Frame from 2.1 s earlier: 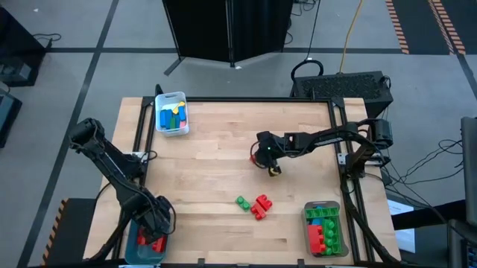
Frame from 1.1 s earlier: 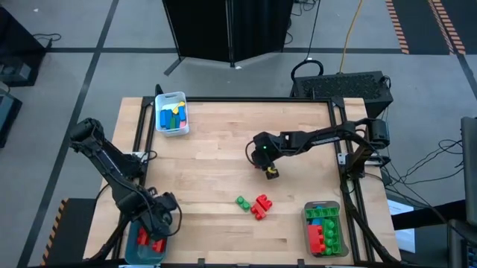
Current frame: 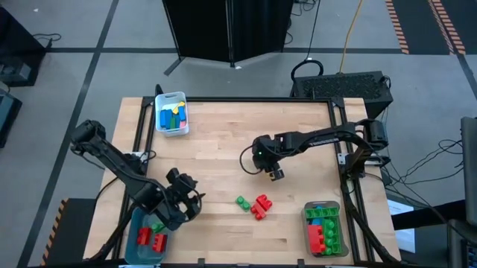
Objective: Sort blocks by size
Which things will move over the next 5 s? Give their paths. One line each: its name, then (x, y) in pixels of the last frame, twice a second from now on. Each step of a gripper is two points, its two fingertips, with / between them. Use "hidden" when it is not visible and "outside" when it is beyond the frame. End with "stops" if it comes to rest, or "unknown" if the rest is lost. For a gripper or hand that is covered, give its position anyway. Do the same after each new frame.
small red block: hidden hidden hidden hidden hidden (243, 174) (237, 183) (239, 189) (241, 195) (227, 191) (219, 182)
robot's left gripper: (198, 183)/(204, 194) (199, 183)/(206, 194) (201, 179)/(208, 189) (202, 177)/(208, 187) (204, 175)/(210, 186) (214, 175)/(220, 187) (221, 182)/(226, 194) (239, 194)/(239, 205) (237, 185)/(240, 197) (222, 188)/(226, 200) (213, 179)/(220, 190)
robot's right gripper: (263, 166)/(261, 159) (259, 163)/(256, 156) (263, 155)/(257, 151) (261, 156)/(254, 154) (259, 160)/(254, 157) (245, 177)/(241, 172) (240, 192)/(236, 187) (244, 202)/(239, 197) (243, 201)/(238, 196) (228, 196)/(224, 190) (218, 185)/(215, 178)

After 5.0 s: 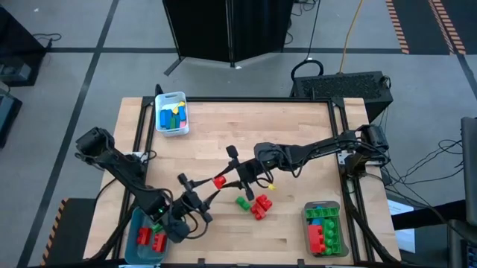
small red block: (219, 182) (219, 179) (220, 182) (214, 194) (191, 208) (164, 225) (158, 220) hidden hidden hidden hidden
robot's left gripper: (213, 179)/(220, 190) (216, 175)/(223, 185) (220, 176)/(224, 183) (215, 190)/(218, 196) (192, 208)/(193, 214) (159, 226)/(159, 231) (145, 214)/(147, 222) (145, 209)/(148, 222) (151, 206)/(154, 218) (155, 205)/(158, 218) (150, 203)/(154, 215)
robot's right gripper: (218, 185)/(215, 178) (218, 183)/(215, 176) (219, 186)/(216, 179) (220, 193)/(217, 181) (234, 212)/(230, 201) (238, 208)/(237, 198) (239, 206)/(238, 196) (244, 203)/(245, 193) (242, 207)/(245, 198) stops

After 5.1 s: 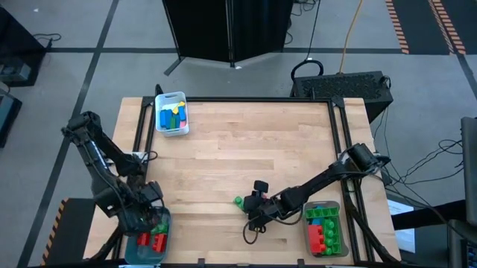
green block: (241, 203) (240, 203) (239, 207) (235, 211) (230, 214) (230, 214) (230, 214) (206, 211) (180, 216) (160, 226) (160, 221)
robot's left gripper: (153, 199)/(157, 212) (179, 185)/(182, 199) (206, 189)/(207, 202) (225, 201)/(223, 214) (227, 205)/(225, 218) (230, 208)/(227, 221) (229, 211)/(227, 217) (210, 205)/(210, 211) (172, 217)/(172, 223) (153, 221)/(153, 226) (152, 213)/(154, 223)
robot's right gripper: (243, 209)/(245, 200) (243, 207)/(244, 201) (244, 209)/(243, 204) (240, 215)/(239, 210) (235, 217)/(233, 212) (235, 217)/(233, 212) (235, 219)/(233, 212) (242, 212)/(241, 202) (257, 211)/(256, 203) (264, 208)/(263, 199) (267, 212)/(268, 200)

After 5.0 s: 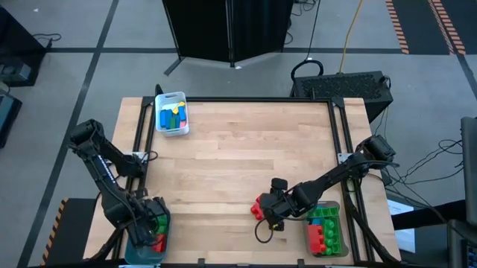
red block: (263, 202) hidden hidden hidden (262, 194) (253, 196) (246, 199) (243, 200) (241, 201) (240, 202) (230, 200)
robot's left gripper: (152, 213)/(154, 223) (147, 210)/(149, 220) (160, 205)/(163, 216) (188, 191)/(191, 202) (205, 189)/(208, 200) (221, 188)/(222, 198) (230, 184)/(232, 199) (239, 192)/(237, 208) (241, 193)/(240, 209) (241, 197)/(241, 205) (236, 194)/(236, 200)
robot's right gripper: (267, 212)/(268, 200) (265, 206)/(268, 195) (265, 198)/(266, 191) (265, 194)/(265, 193) (264, 191)/(264, 191) (256, 193)/(256, 193) (249, 197)/(249, 197) (246, 197)/(246, 197) (245, 198)/(245, 198) (244, 200)/(244, 200) (247, 203)/(247, 200)

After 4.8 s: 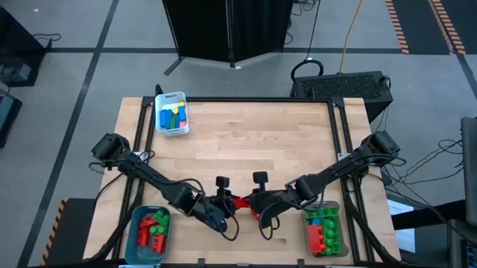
red block: (240, 203) (216, 197) (184, 212) hidden hidden hidden hidden hidden (154, 221) stops
red block: (258, 211) (258, 211) (258, 211) (258, 211) (258, 211) (257, 211) (254, 210) (250, 207) (249, 206) stops
robot's left gripper: (241, 198)/(240, 204) (219, 189)/(220, 195) (171, 207)/(173, 213) (165, 207)/(167, 214) (156, 220)/(157, 227) (157, 220)/(157, 229) (154, 215)/(156, 230) (181, 194)/(185, 207) (208, 197)/(210, 211) (216, 197)/(218, 210) (221, 195)/(223, 208)
robot's right gripper: (244, 202)/(244, 200) (253, 203)/(253, 199) (263, 215)/(263, 212) (265, 212)/(265, 208) (263, 207)/(264, 201) (260, 215)/(264, 200) (259, 215)/(262, 204) (260, 209)/(260, 209) (257, 212)/(260, 205) (249, 208)/(252, 200) (250, 206)/(250, 204)

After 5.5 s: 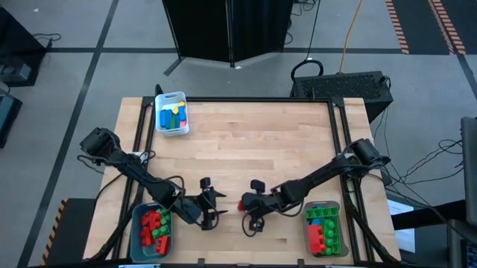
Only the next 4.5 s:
red block: (245, 205) (244, 205) (243, 205) (241, 205) (241, 205) (238, 201) (226, 197) (201, 203) (179, 211) (167, 221)
robot's left gripper: (227, 197)/(228, 211) (229, 198)/(230, 211) (237, 197)/(238, 210) (239, 198)/(239, 211) (239, 203)/(239, 208) (238, 202)/(238, 206) (224, 194)/(224, 199) (200, 200)/(200, 205) (177, 209)/(177, 214) (164, 219)/(164, 224)
robot's right gripper: (242, 208)/(242, 208) (241, 209)/(241, 209) (241, 208)/(241, 208) (239, 209)/(239, 209) (239, 209)/(239, 209) (239, 210)/(239, 208) (250, 196)/(251, 191) (251, 192)/(253, 186) stops

